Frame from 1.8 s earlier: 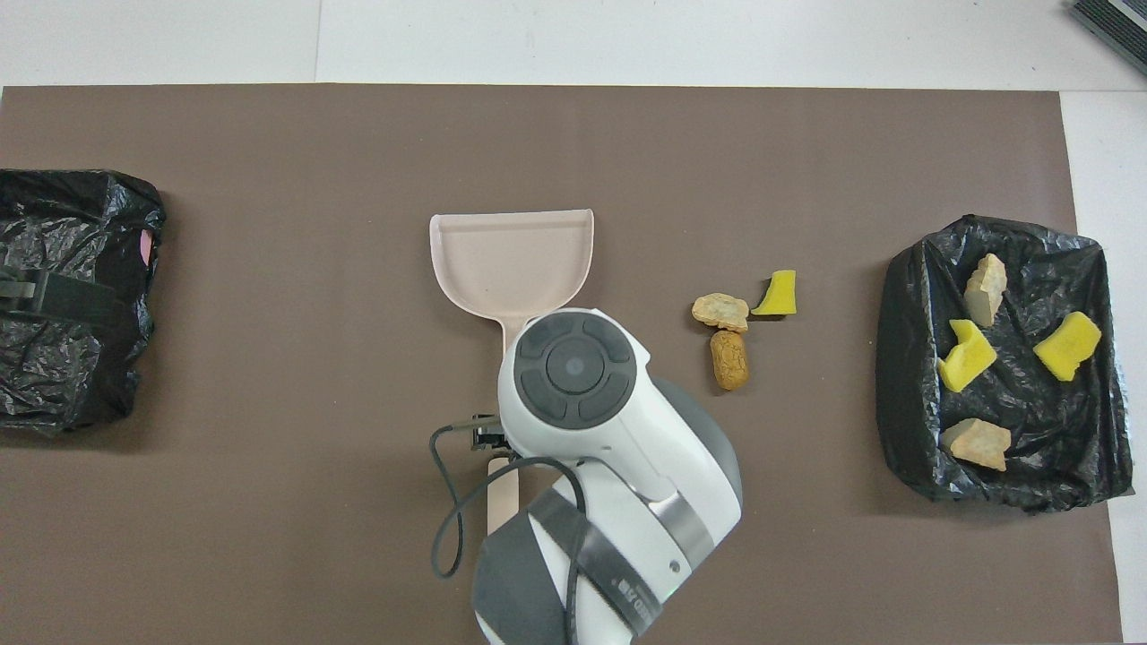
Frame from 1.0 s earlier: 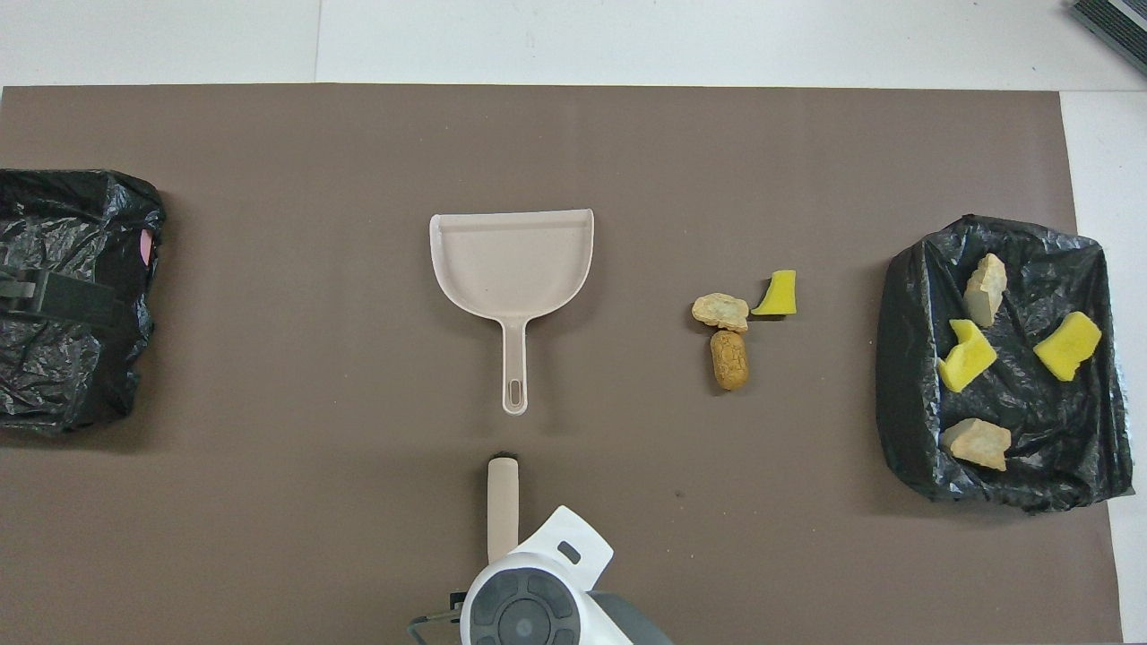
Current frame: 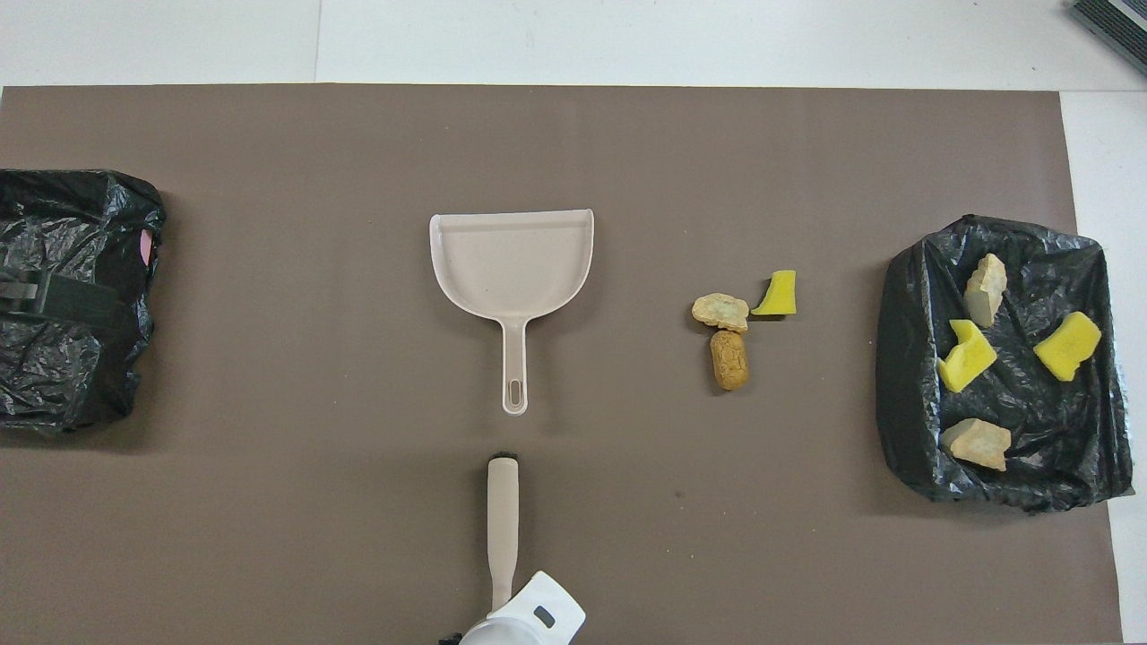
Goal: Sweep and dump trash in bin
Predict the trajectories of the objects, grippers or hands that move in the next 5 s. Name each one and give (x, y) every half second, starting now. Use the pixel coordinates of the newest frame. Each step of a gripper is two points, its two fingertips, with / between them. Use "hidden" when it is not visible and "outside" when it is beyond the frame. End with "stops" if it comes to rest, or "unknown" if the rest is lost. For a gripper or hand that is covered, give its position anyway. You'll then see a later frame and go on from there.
beige dustpan: (513, 287) (513, 287) (513, 287) (513, 287) (513, 287) (513, 287) (513, 286) (518, 272) (504, 292) (512, 318) (527, 359)
beige hand brush: (504, 555) (508, 556) (537, 553) (628, 508) (734, 430) (850, 357) (897, 327) (878, 313) (836, 304) (821, 286) (765, 305)
pale tan lump: (720, 312) (720, 312) (720, 312) (720, 312) (720, 312) (720, 312) (720, 312) (720, 312) (720, 312) (720, 312) (697, 316)
yellow sponge scrap: (776, 296) (776, 296) (776, 296) (776, 296) (776, 296) (776, 296) (776, 296) (776, 296) (776, 296) (776, 296) (745, 303)
robot's left gripper: (111, 314)/outside (162, 317)/(50, 299) (343, 311)/(249, 292) (470, 319)/(392, 307) (533, 327)/(464, 318) (546, 335)/(480, 327) (538, 343)/(491, 337) (516, 330)/(494, 326) (477, 350)/(457, 337) (460, 361)/(447, 341) (460, 393)/(452, 371)
robot's right gripper: (536, 634)/(479, 638) (518, 634)/(499, 635) (537, 627)/(517, 627) (634, 602)/(610, 603) (754, 513)/(731, 516) (882, 431)/(860, 436) (936, 394)/(915, 400) (911, 377)/(890, 382) (867, 369)/(847, 373) (852, 346)/(832, 350) (799, 357)/(782, 363)

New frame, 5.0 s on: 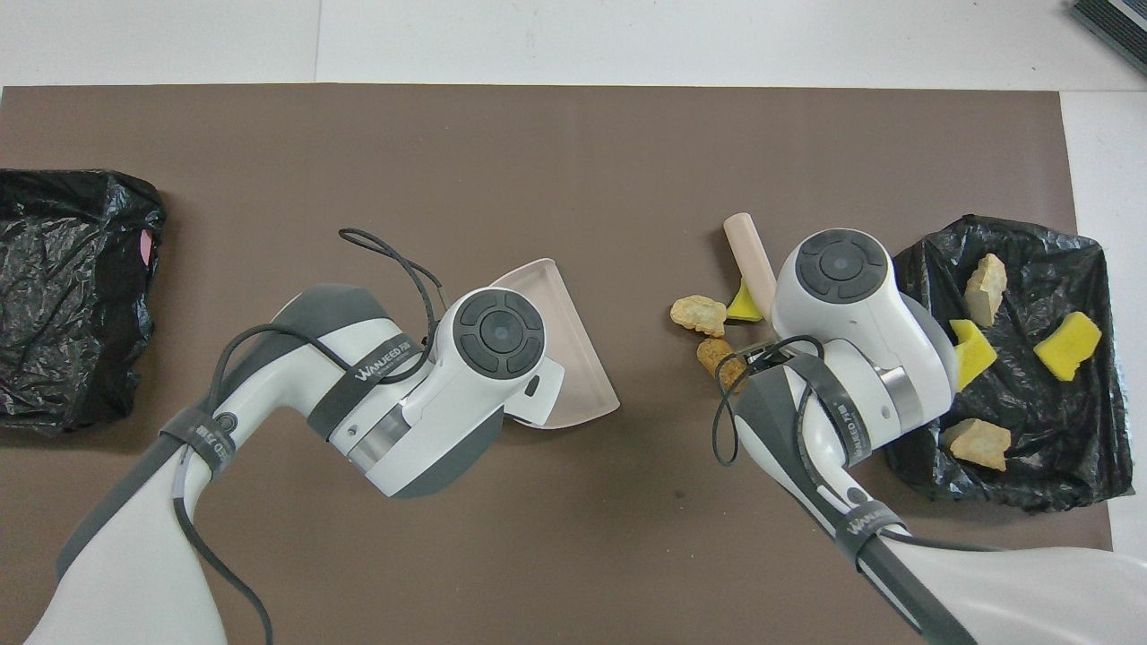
beige dustpan: (527, 358) (536, 386) (533, 391) (532, 392) (532, 392) (529, 392) (529, 392) (529, 392) (526, 392) (521, 390) (494, 370)
beige hand brush: (767, 305) (688, 329) (624, 346) (657, 345) (791, 349) (777, 380) (708, 397) (635, 414) (603, 412) (659, 399) (708, 404)
pale tan lump: (699, 315) (615, 339) (562, 339) (556, 343) (556, 342) (551, 341) (548, 340) (547, 340) (545, 340) (543, 339) (518, 321)
yellow sponge scrap: (747, 303) (663, 329) (594, 350) (617, 345) (752, 333) (744, 343) (676, 359) (595, 377) (567, 379) (568, 379) (540, 365)
brown oblong nugget: (722, 364) (703, 371) hidden (704, 371) (704, 371) (704, 371) (647, 394) (568, 420) hidden hidden (477, 405)
robot's left gripper: (460, 392)/(451, 370) (468, 421)/(461, 398) (461, 427)/(455, 404) (460, 427)/(454, 405) (460, 427)/(453, 405) (458, 426)/(451, 404) (456, 427)/(449, 404) (456, 427)/(449, 404) (452, 426)/(446, 403) (449, 422)/(444, 399) (415, 398)/(411, 374)
robot's right gripper: (802, 357)/(784, 362) (721, 385)/(704, 390) (643, 418)/(626, 422) (670, 414)/(651, 418) (832, 418)/(811, 423) (818, 442)/(799, 448) (736, 461)/(717, 465) (647, 485)/(629, 488) (620, 483)/(600, 485) (678, 468)/(657, 470) (740, 475)/(718, 478)

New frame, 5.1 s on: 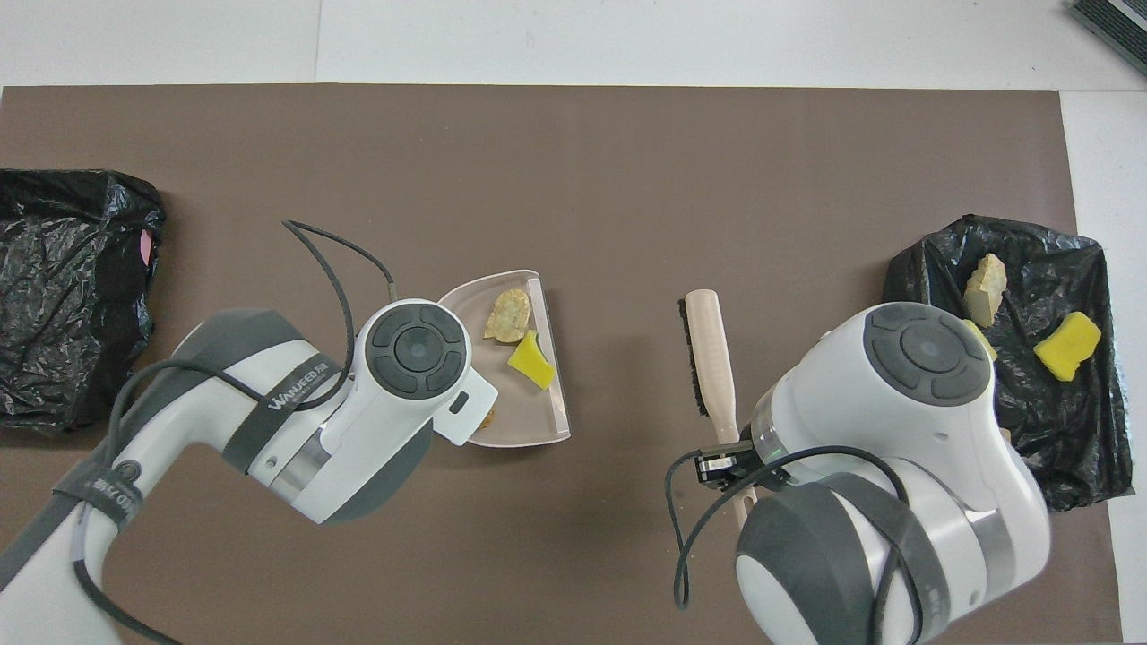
beige dustpan: (486, 364) (380, 341) (220, 322) (65, 303) hidden hidden hidden hidden hidden hidden (32, 271)
beige hand brush: (719, 407) (696, 425) (651, 466) (618, 498) (600, 518) (592, 527) stops
pale tan lump: (509, 315) (414, 289) (256, 264) (89, 242) hidden hidden hidden hidden (3, 260) (1, 263) hidden
yellow sponge scrap: (530, 360) (432, 342) (273, 323) (98, 310) hidden hidden hidden (10, 309) (22, 298) (5, 316) hidden
brown oblong nugget: (477, 405) (363, 382) (233, 373) hidden hidden hidden hidden hidden (52, 337) (49, 340) hidden
robot's left gripper: (398, 388)/(395, 364) (278, 369)/(277, 341) (102, 349)/(98, 318) outside outside outside outside outside outside outside outside
robot's right gripper: (747, 478)/(726, 480) (716, 498)/(694, 500) (664, 542)/(643, 543) (624, 566)/(604, 567) (605, 592)/(586, 593) (604, 596)/(584, 596) (601, 600)/(582, 600) (622, 578)/(556, 580) (645, 478)/(575, 478) (694, 409)/(623, 413) (759, 353)/(685, 360)

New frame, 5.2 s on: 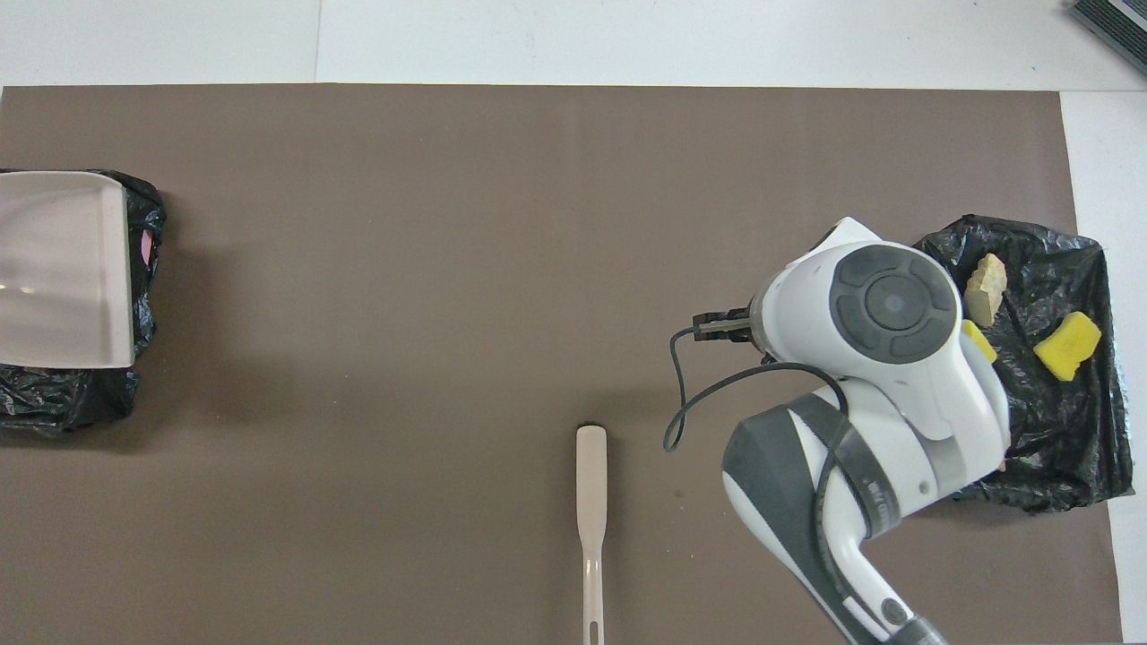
beige dustpan: (32, 271) (194, 236) (344, 229) (430, 241) (505, 244) (551, 253) (583, 267) stops
robot's left gripper: outside (97, 287)/(85, 262) (290, 304)/(269, 287) (401, 317)/(377, 309) (500, 304)/(476, 303) (580, 315)/(557, 316) (593, 328)/(569, 328) (615, 324)/(550, 324) (573, 299)/(499, 302) (463, 291)/(381, 289) (322, 305)/(226, 298)
robot's right gripper: (795, 322)/(717, 327) (861, 275)/(774, 274) (905, 265)/(809, 263) (1015, 270)/(910, 271) outside/(1041, 300) (1129, 331)/(1024, 329) (1144, 336)/(1039, 338) stops

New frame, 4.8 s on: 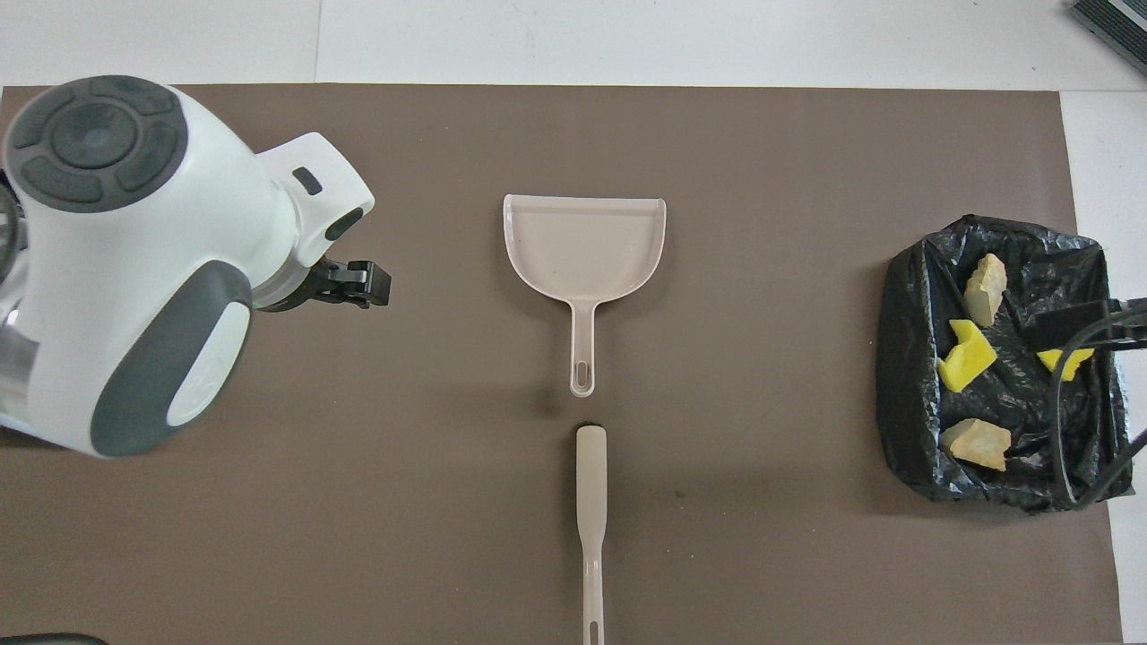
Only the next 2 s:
robot's left gripper: (360, 296)/(269, 289) (257, 317)/(158, 307) (161, 307)/(50, 301) (122, 310)/(9, 306) (119, 305)/(7, 301)

